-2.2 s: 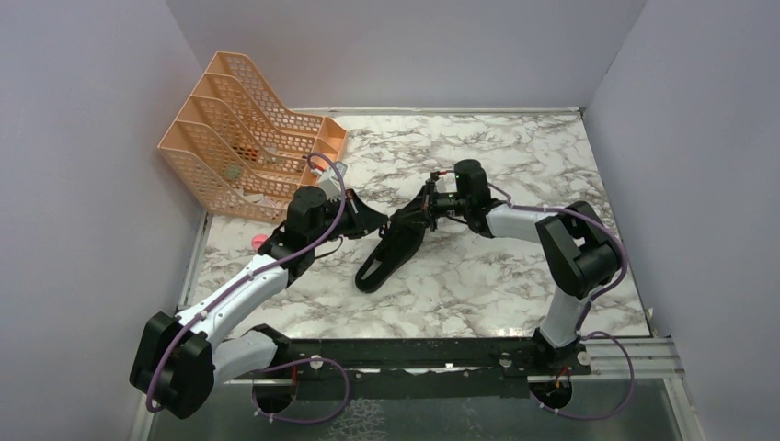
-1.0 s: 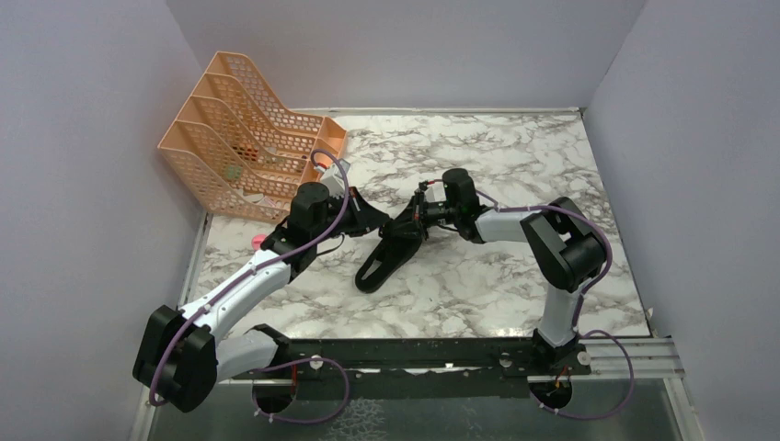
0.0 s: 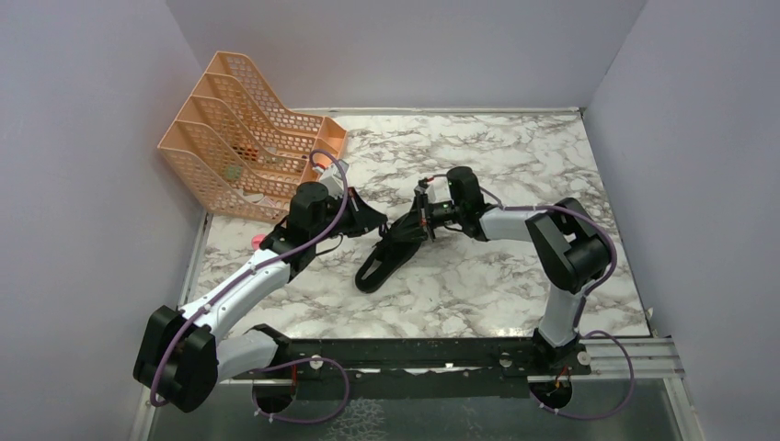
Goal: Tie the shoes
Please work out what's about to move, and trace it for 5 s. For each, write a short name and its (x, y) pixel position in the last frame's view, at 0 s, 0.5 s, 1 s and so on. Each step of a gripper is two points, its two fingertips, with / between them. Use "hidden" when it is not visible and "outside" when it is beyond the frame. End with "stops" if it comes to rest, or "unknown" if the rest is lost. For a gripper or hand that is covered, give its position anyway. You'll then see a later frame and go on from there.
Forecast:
robot's right gripper: (390, 238)/(390, 239) (379, 234)/(379, 234) (379, 237)/(382, 241) (378, 234)/(391, 243) (387, 241)/(392, 243) (390, 243)/(394, 245) (393, 249)/(404, 250) (388, 261)/(394, 242) (377, 258)/(372, 240) (380, 260)/(374, 245) (381, 256)/(378, 250)

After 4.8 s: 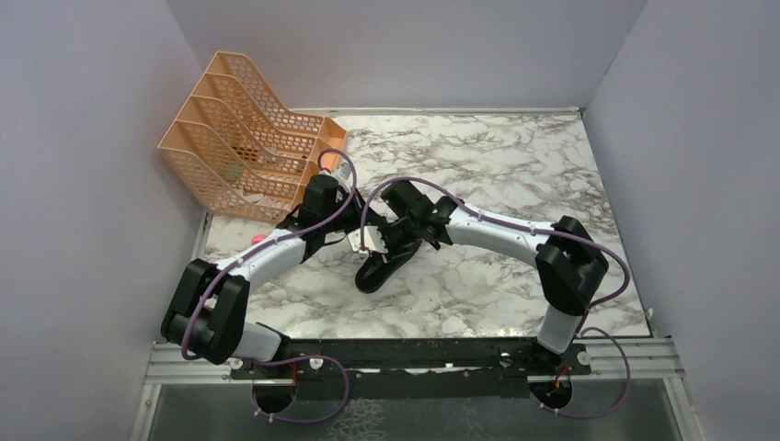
black shoe: (392, 253) (392, 253) (381, 269) (385, 268) (384, 259) (398, 273) stops
robot's right gripper: (380, 257)/(376, 249) (378, 253)/(378, 253) (376, 266)/(376, 265) (378, 261)/(378, 261) (376, 249)/(376, 249) (389, 277)/(388, 277) (403, 288)/(398, 274) (408, 251)/(425, 245) (385, 276)/(399, 277) (387, 285)/(400, 286) (397, 280)/(397, 280)

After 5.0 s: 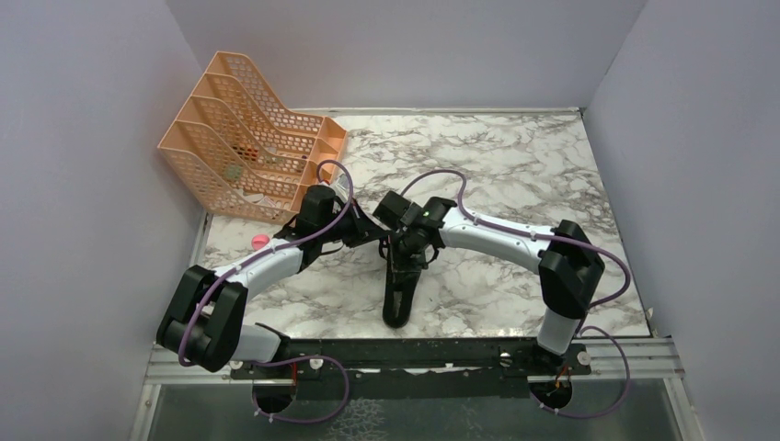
black shoelace: (394, 252) (400, 267) (408, 277) (408, 276) (410, 275) (412, 277) (417, 277) (413, 280) (422, 277) (428, 275) (420, 277)
robot's left gripper: (386, 232)/(386, 232) (377, 243)/(383, 241) (357, 251)/(378, 244) (385, 247)/(397, 240) (392, 245)/(394, 244) (387, 238)/(387, 238) (368, 242)/(368, 242) (340, 269)/(340, 269) (336, 274)/(336, 274) stops
robot's right gripper: (397, 280)/(397, 280) (423, 292)/(423, 292) (444, 305)/(444, 305) (441, 302)/(441, 302) (441, 300)/(441, 300) (447, 304)/(448, 304) (467, 304)/(467, 304) (489, 290)/(489, 290) (516, 276)/(516, 276) (529, 272)/(530, 273) (507, 256)/(518, 262)

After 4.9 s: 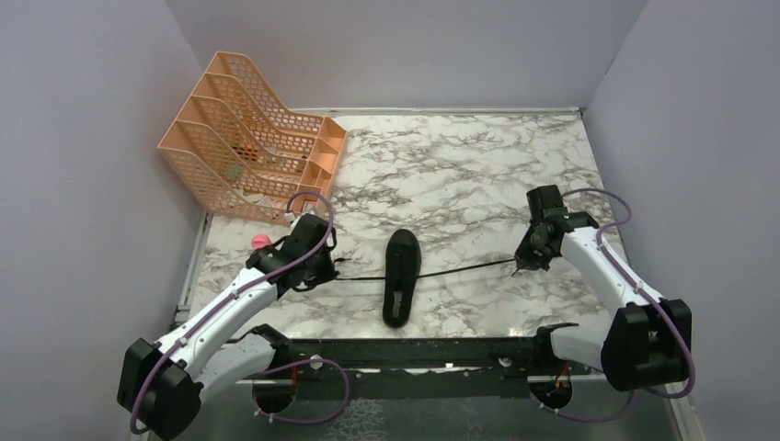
black shoelace: (425, 275) (407, 283) (407, 283) (407, 283) (412, 280) (414, 276) (414, 275) (413, 270) (401, 250) (391, 253) (389, 258)
robot's left gripper: (334, 274)/(334, 274) (336, 266)/(361, 257) (355, 275)/(367, 274) (363, 293)/(377, 296) (369, 289)/(369, 289) (377, 259)/(377, 259) (387, 253)/(387, 253) (387, 251)/(387, 251) (389, 256)/(389, 256) (387, 262)/(387, 262) (387, 264)/(387, 264)
robot's right gripper: (521, 265)/(522, 266) (463, 248)/(486, 250) (438, 268)/(457, 262) (435, 256)/(453, 247) (433, 284)/(451, 279) (437, 264)/(457, 282) (447, 262)/(458, 282) (461, 276)/(462, 277) (413, 211)/(413, 211) (370, 242)/(371, 242) (356, 275)/(358, 276)

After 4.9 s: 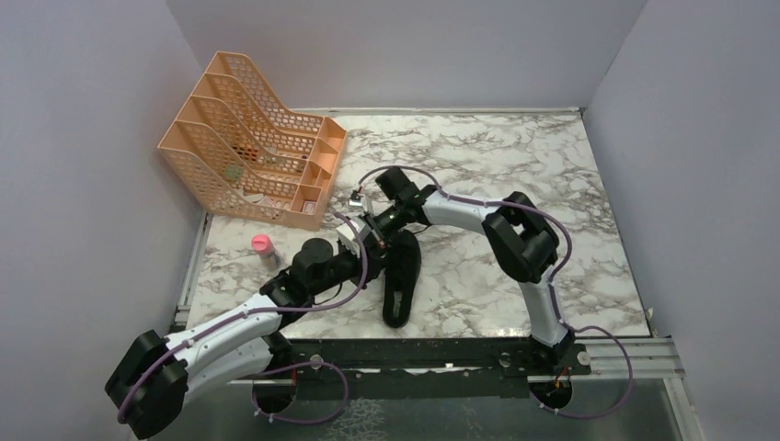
black shoelace: (389, 258) (391, 256) (393, 274) (383, 286) (375, 288) (372, 285) (374, 281) (377, 277) (378, 276) (380, 277) (389, 280)
robot's left gripper: (387, 262)/(387, 262) (387, 264)/(387, 264) (389, 260)/(389, 260) (389, 261)/(389, 261) (382, 256)/(382, 256) (389, 246)/(389, 246) stops
robot's right gripper: (356, 268)/(356, 268) (362, 257)/(371, 261) (393, 291)/(395, 273) (364, 316)/(356, 293) (355, 304)/(349, 286) (365, 310)/(361, 295) (353, 302)/(348, 286) (350, 292)/(348, 278) (356, 295)/(355, 289) (367, 293)/(367, 292) (396, 299)/(396, 299)

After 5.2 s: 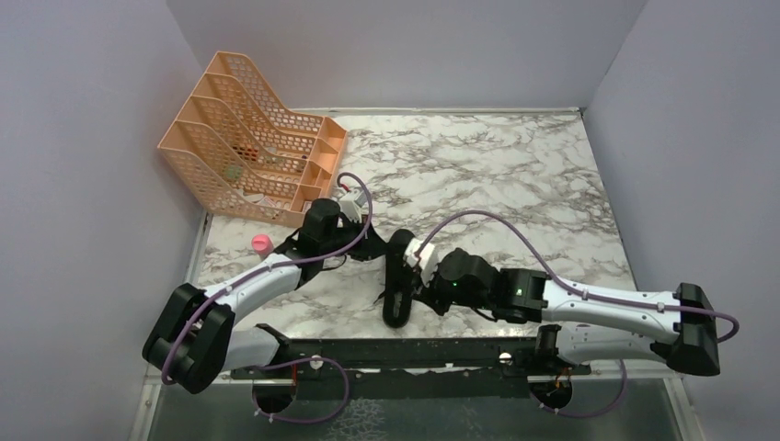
robot's left gripper: (392, 248)/(392, 248) (391, 253)/(391, 253) (391, 255)/(391, 255) (390, 256)/(390, 256) (389, 257)/(389, 257) (388, 257)/(388, 257) (384, 259)/(384, 259) (380, 276)/(380, 276) (365, 278)/(380, 279) (382, 251)/(391, 252) (396, 264)/(402, 266)
robot's right gripper: (412, 293)/(412, 292) (418, 282)/(419, 282) (429, 302)/(455, 294) (400, 291)/(408, 281) (399, 288)/(402, 283) (403, 291)/(404, 291) (405, 295)/(405, 295) (406, 286)/(406, 286) stops

